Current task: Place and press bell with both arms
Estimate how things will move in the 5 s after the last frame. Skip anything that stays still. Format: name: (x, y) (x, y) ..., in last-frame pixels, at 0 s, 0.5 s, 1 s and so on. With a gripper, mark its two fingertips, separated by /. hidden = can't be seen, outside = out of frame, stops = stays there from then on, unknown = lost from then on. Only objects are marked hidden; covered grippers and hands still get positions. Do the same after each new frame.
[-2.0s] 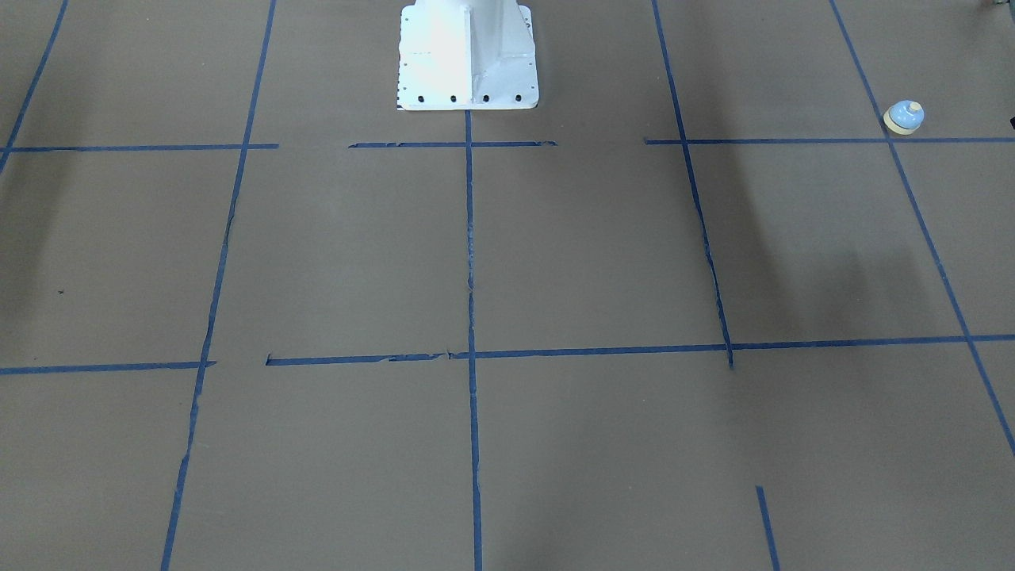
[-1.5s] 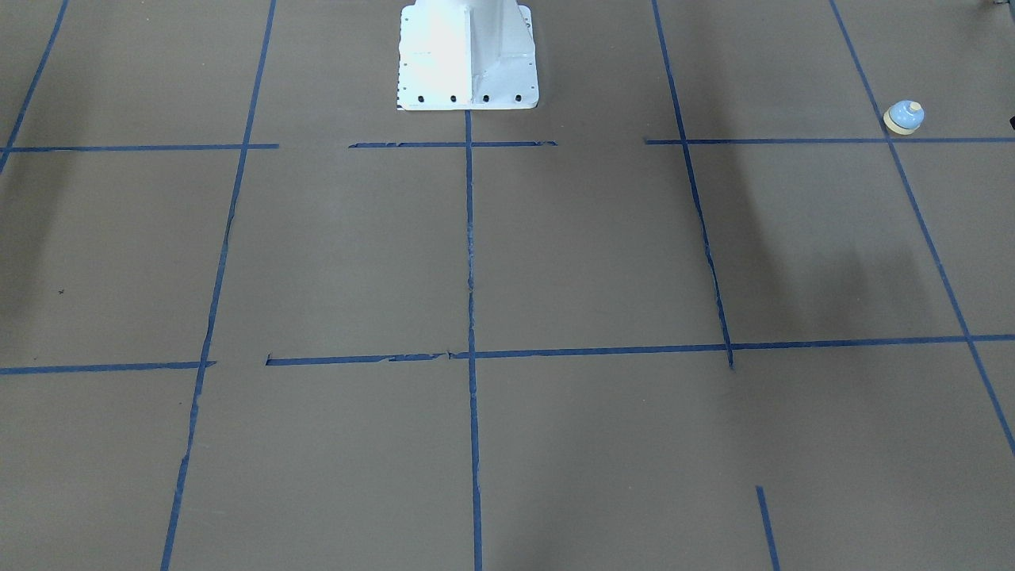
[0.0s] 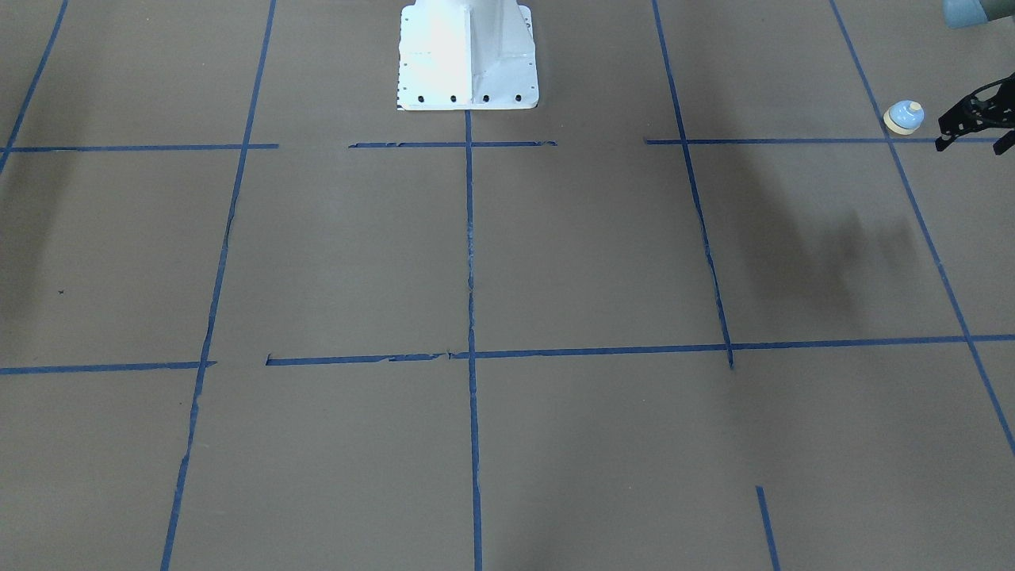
small blue bell: (904, 117) (904, 117) (904, 117) (904, 117) (902, 122) (900, 126) (879, 145) (817, 194) (755, 243) hidden hidden
robot's left gripper: (990, 152)/(937, 148) (944, 144)/(897, 138) (931, 128)/(886, 122) (928, 125)/(884, 118) (923, 124)/(884, 118) (909, 130)/(877, 123) (919, 149)/(885, 141) (890, 187)/(851, 179) (766, 250)/(723, 241) (619, 311)/(575, 309) (514, 340)/(473, 342)

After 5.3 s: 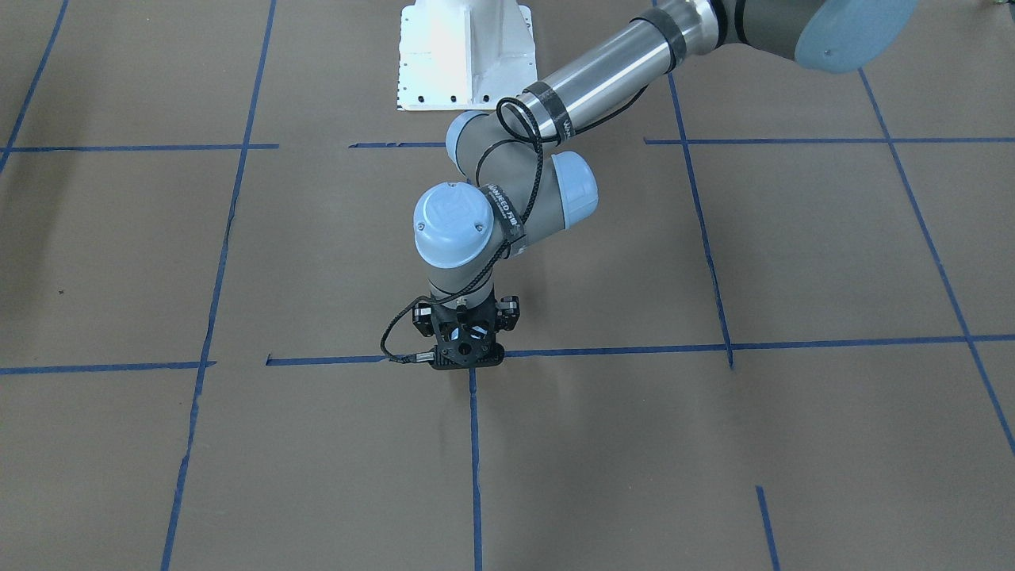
robot's left gripper: (489, 337)/(449, 340) (487, 336)/(447, 339) (495, 335)/(441, 340) (519, 344)/(458, 350) (656, 312)/(593, 310) (842, 276)/(775, 268) outside/(966, 233) outside outside stops
robot's right gripper: outside outside outside outside outside outside outside (147, 260)/(77, 274) (368, 277)/(304, 283) (483, 309)/(423, 310) (481, 329)/(470, 329)

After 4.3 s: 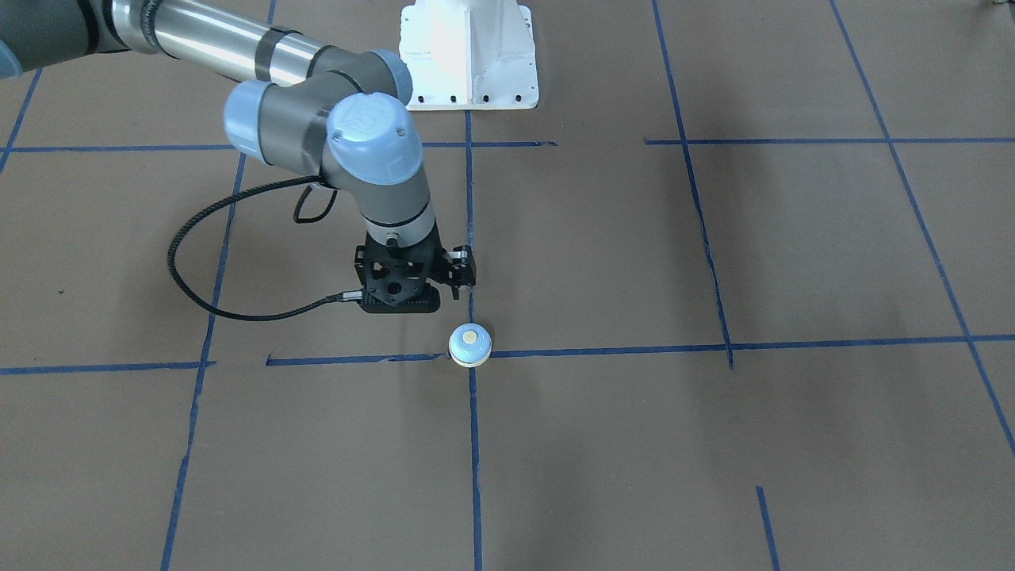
robot's right gripper: (453, 299)/(391, 302) (498, 323)/(457, 322) (473, 339)/(473, 339) (476, 345)/(476, 345) (475, 345)/(475, 345) (476, 345)/(476, 345) (487, 349)/(485, 349) (420, 387)/(378, 388) (204, 409)/(130, 425) outside outside

